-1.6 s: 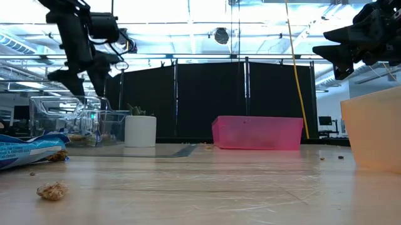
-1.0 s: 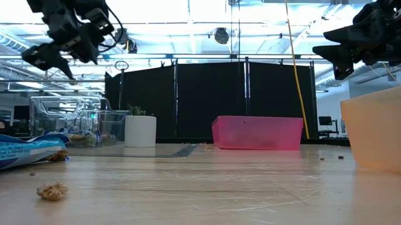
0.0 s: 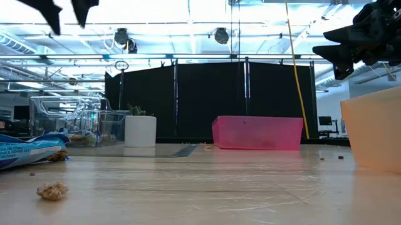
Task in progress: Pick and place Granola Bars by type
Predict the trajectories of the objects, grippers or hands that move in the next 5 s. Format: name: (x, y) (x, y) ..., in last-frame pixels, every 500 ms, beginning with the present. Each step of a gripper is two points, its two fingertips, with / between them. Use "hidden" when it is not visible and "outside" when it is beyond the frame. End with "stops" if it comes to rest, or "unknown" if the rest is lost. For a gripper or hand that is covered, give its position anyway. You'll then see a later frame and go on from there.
granola bar in blue wrapper: (24, 153) (24, 153) (24, 153) (24, 153) (24, 153) (24, 153) (24, 153) (24, 153) (22, 152) (9, 149) (23, 121)
robot's left gripper: (57, 37)/(80, 30) outside outside outside (11, 17)/outside (34, 81)/outside (24, 113)/outside (33, 124)/outside (31, 161)/outside outside (9, 136)/(6, 137)

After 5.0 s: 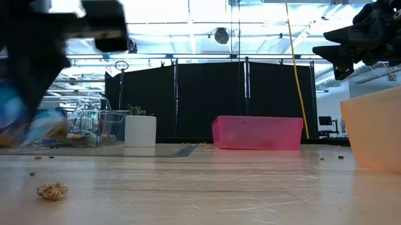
granola bar in blue wrapper: (23, 121) (89, 73) (156, 25) (167, 17) (141, 35) (123, 61) (110, 90) (95, 112) (85, 127) (82, 133) (81, 136)
robot's left gripper: (9, 136)/(6, 137) (166, 2)/(165, 2) outside (174, 23)/(174, 23) (147, 32)/(147, 32) (129, 64)/(129, 64) (115, 93)/(115, 93) (104, 114)/(104, 114) (97, 129)/(97, 129) (98, 134)/(100, 134) (100, 127)/(107, 127)

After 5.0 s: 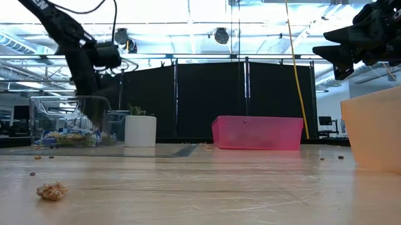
robot's left gripper: (100, 127)/(107, 127) (116, 78)/(126, 72) (149, 2)/outside outside (86, 14)/outside (68, 53)/(32, 24) (71, 68)/(40, 46) (83, 47)/(56, 25) (91, 50)/(67, 35) (94, 52)/(73, 36) (94, 48)/(73, 32)

